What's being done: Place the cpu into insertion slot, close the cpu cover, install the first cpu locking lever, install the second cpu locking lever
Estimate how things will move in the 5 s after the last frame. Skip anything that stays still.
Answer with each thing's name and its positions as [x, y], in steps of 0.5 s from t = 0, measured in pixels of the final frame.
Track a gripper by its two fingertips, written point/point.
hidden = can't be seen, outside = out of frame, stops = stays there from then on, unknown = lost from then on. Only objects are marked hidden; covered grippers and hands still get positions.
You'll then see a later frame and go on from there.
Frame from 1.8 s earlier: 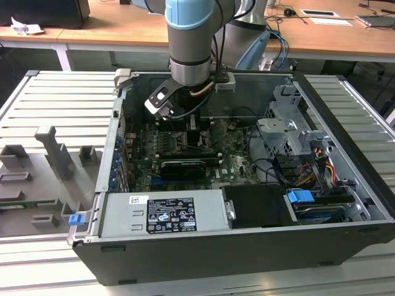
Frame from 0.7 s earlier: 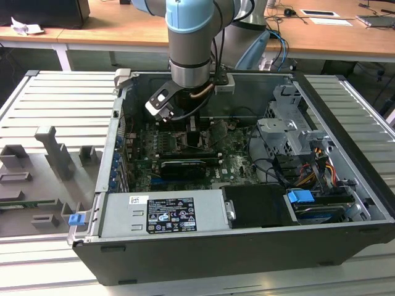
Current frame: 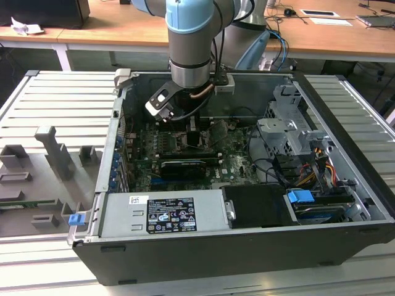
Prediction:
gripper: [192, 152]/[191, 137] [192, 151]/[191, 137] [192, 150]/[191, 135] [193, 149]/[191, 134] [193, 148]/[191, 133] [193, 146]/[191, 132] [193, 143]/[192, 135] [192, 139]/[192, 139] stops

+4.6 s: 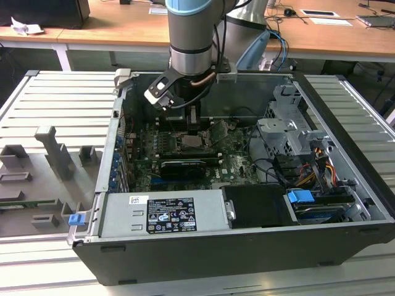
gripper: [192, 137]/[192, 137] [192, 136]/[192, 136] [194, 135]/[194, 135] [198, 134]/[198, 134] [198, 134]/[198, 134] [199, 134]/[199, 134] [199, 132]/[199, 132] [203, 132]/[203, 132] [203, 130]/[203, 130] [206, 128]/[206, 128] [208, 127]/[208, 126]

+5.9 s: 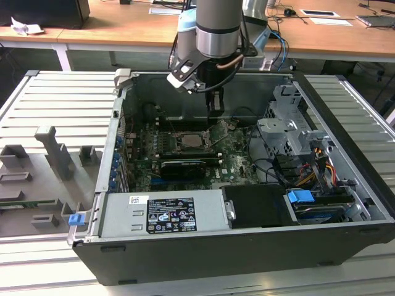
gripper: [212, 127]/[212, 127] [213, 127]/[213, 127] [214, 127]/[214, 127] [215, 127]/[215, 127] [216, 127]/[216, 127] [217, 127]/[217, 127] [218, 127]/[218, 127] [219, 127]/[219, 127] [220, 127]/[220, 126] [222, 127]/[222, 126] [224, 127]/[224, 126]

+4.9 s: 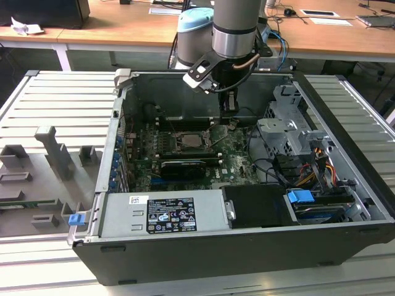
gripper: [224, 127]/[224, 126] [226, 127]/[226, 126] [227, 127]/[227, 126] [230, 127]/[230, 126] [233, 127]/[233, 127] [234, 128]/[234, 128] [234, 131]/[234, 131] [232, 132]/[232, 132] [231, 132]/[231, 132] [229, 133]/[228, 133] [225, 133]/[225, 133]

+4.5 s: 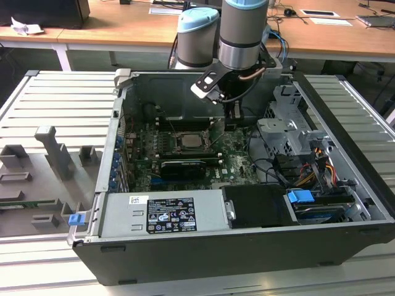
hinged metal CPU cover: [215, 132] [213, 131] [211, 131] [209, 130] [205, 133] [201, 135] [198, 137] [194, 140] stops
gripper: [229, 133]/[228, 133] [225, 133]/[225, 133] [221, 133]/[221, 133] [218, 133]/[218, 133] [215, 133]/[214, 133] [211, 133]/[211, 133] [208, 133]/[208, 133] [205, 133]/[205, 133] [202, 133]/[202, 133] [199, 134]/[199, 133] [196, 134]/[196, 133]

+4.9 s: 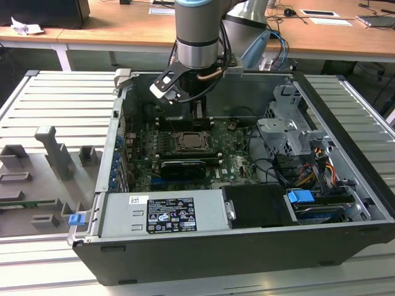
gripper: [197, 134]/[197, 133] [194, 134]/[194, 133] [190, 134]/[190, 134] [190, 136]/[190, 135] [188, 138]/[188, 138] [187, 142]/[187, 142] [186, 144]/[186, 144] [186, 144]/[186, 144] [189, 143]/[189, 143] [192, 143]/[192, 143] [193, 143]/[193, 143]

